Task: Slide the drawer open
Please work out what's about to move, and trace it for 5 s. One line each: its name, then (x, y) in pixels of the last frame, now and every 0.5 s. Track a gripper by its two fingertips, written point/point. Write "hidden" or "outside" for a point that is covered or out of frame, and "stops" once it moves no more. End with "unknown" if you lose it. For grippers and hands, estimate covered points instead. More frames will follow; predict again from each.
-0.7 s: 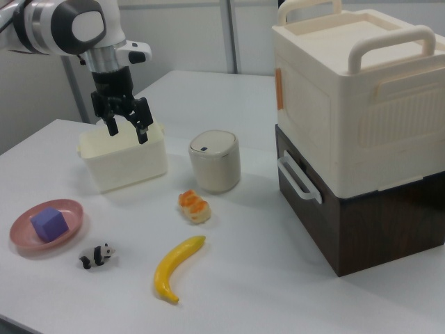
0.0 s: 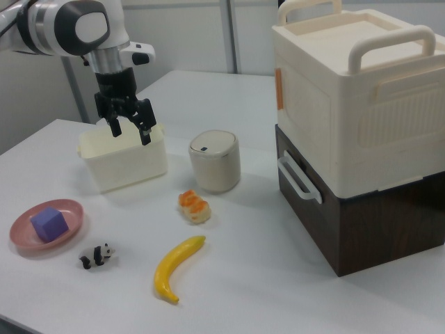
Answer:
gripper: (148, 144)/(121, 137) (159, 144)/(126, 141) (203, 145)/(165, 150) (246, 149)/(212, 162) (279, 159)/(247, 176) (289, 173)/(264, 187) (296, 175)/(273, 189) (299, 166)/(280, 179) (298, 169)/(282, 180) (296, 173)/(284, 181) (293, 178)/(289, 181)

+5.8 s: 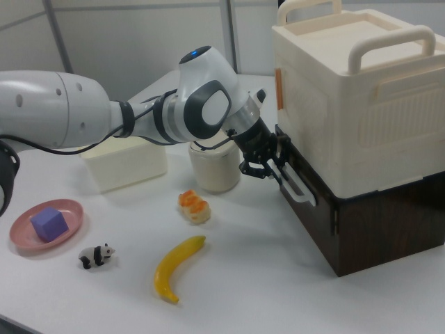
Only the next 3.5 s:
dark wooden drawer with white handle: (330, 175) (320, 179) (311, 182) (303, 184) (299, 186) stops
gripper: (287, 180)/(283, 183) (272, 184)/(268, 187) (265, 187)/(261, 190) (259, 189)/(255, 192) (256, 187)/(244, 196) (228, 169)/(196, 184) (187, 158)/(154, 160) (164, 146)/(136, 143)

